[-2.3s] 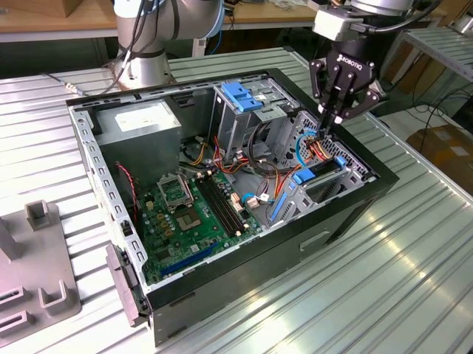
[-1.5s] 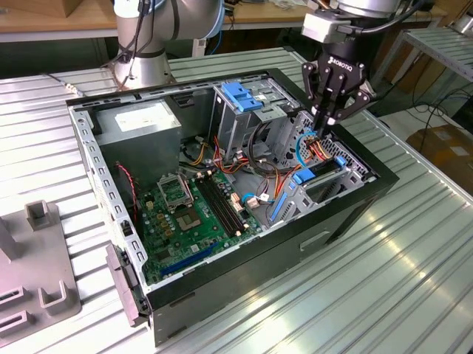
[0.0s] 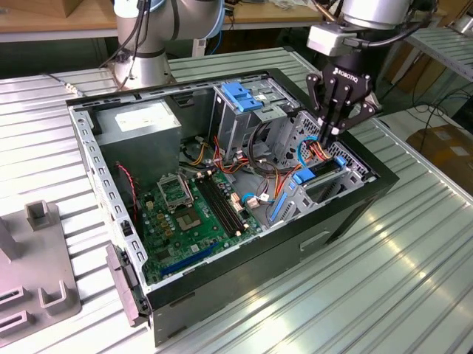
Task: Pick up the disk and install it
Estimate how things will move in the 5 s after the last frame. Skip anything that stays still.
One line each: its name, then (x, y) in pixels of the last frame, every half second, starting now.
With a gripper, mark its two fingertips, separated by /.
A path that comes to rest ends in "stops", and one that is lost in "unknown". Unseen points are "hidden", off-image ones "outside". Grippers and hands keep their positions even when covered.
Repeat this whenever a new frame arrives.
gripper: (326, 140)/(329, 142) (325, 144)/(328, 146) (325, 156)/(328, 159) stops

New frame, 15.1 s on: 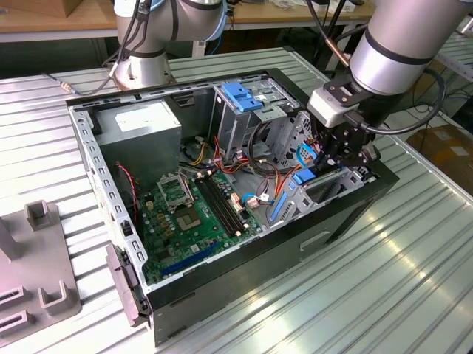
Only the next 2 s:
gripper: (323, 161)/(325, 164) (323, 161)/(325, 164) (325, 154)/(331, 160) (328, 149)/(334, 155) (331, 152)/(331, 152)

